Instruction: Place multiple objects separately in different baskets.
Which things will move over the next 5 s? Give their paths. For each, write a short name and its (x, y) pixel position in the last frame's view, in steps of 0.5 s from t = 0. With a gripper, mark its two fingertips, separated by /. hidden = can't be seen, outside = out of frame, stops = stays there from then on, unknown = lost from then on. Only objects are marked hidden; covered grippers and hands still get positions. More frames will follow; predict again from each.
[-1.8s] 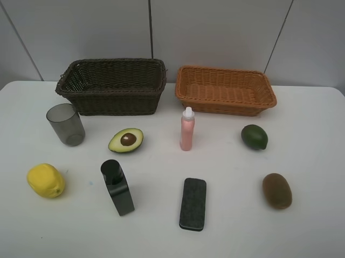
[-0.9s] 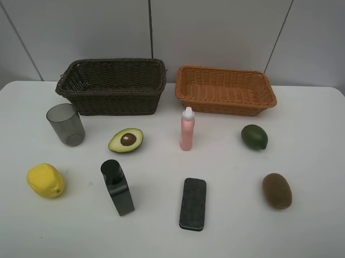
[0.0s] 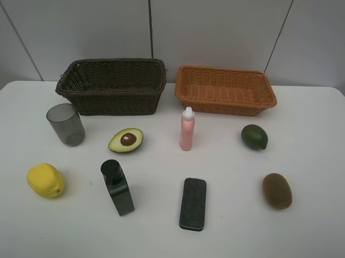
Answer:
grey translucent cup: (66, 125) (66, 125) (66, 125) (66, 125) (66, 125) (66, 125) (66, 125) (66, 125) (66, 123) (68, 117) (69, 116)
black robot gripper: outside (19, 103)/(0, 108) (30, 61)/(0, 70) (42, 89)/(4, 95) (47, 118)/(9, 118) (55, 143)/(19, 139) (64, 156)/(32, 151) (68, 148)/(36, 143) (75, 124)/(43, 120) (83, 115)/(52, 112) (83, 113)/(55, 111)

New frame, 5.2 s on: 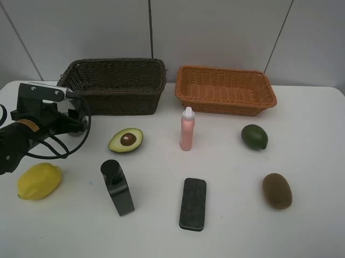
grey translucent cup: (70, 115) (68, 84) (66, 52) (78, 51) (100, 69) (120, 86) (127, 81) stops
black robot gripper: (84, 112)/(56, 110) (80, 79)/(54, 80) (77, 46)/(52, 51) (81, 38)/(58, 44) (89, 47)/(69, 54) (96, 56)/(77, 64) (78, 75)/(40, 78) (53, 111)/(7, 116) (67, 111)/(20, 120) (103, 153)/(49, 157) (121, 168)/(67, 169)

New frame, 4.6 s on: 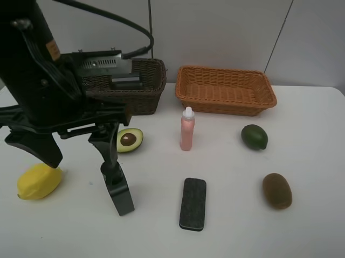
dark green bottle: (118, 188) (118, 188) (118, 188) (118, 188) (118, 188) (117, 187) (119, 185) (110, 132) (96, 67) (80, 65) (97, 76)
black robot gripper: (112, 164)/(56, 166) (123, 169)/(70, 170) (134, 174)/(84, 174) (145, 178)/(98, 178) (138, 193)/(92, 192) (140, 195)/(95, 195) (135, 190)/(104, 189) (121, 132)/(98, 134) (105, 62)/(85, 67) (87, 61)/(68, 66) (88, 59)/(55, 63)

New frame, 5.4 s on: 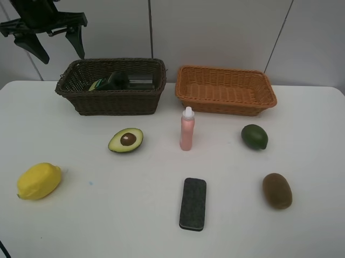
yellow lemon: (39, 181) (39, 181) (39, 181) (39, 181) (39, 181) (39, 181) (41, 174) (109, 127) (177, 80) (200, 77) (201, 93)
black robot gripper: (83, 59)/(47, 63) (65, 78)/(28, 85) (32, 141)/(4, 146) (23, 170)/(0, 167) (42, 183)/(5, 176) (49, 193)/(13, 187) (49, 187)/(18, 184) (117, 137)/(90, 136) (186, 87)/(163, 88) (209, 72)/(184, 72) (209, 50)/(179, 51)

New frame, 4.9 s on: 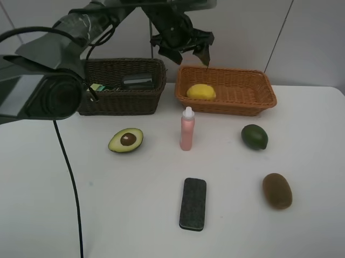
avocado half: (126, 140) (126, 140) (126, 140) (126, 140) (125, 140) (125, 142) (132, 143) (130, 140) (162, 75) (192, 61) (193, 80)
black robot gripper: (208, 65)/(180, 64) (211, 9)/(177, 15) (155, 83)/(131, 77) (124, 138)/(107, 126) (135, 146)/(117, 133) (139, 156)/(120, 140) (139, 159)/(122, 143) (139, 153)/(121, 141) (176, 82)/(153, 78) (204, 65)/(184, 65) (209, 66)/(184, 66)

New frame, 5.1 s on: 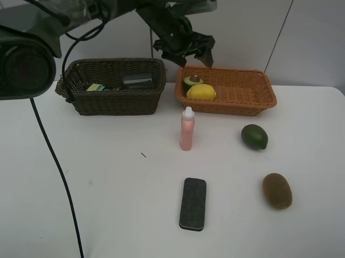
black robot gripper: (210, 67)/(183, 67) (163, 50)/(132, 45) (94, 52)/(57, 49) outside outside outside outside outside outside outside outside

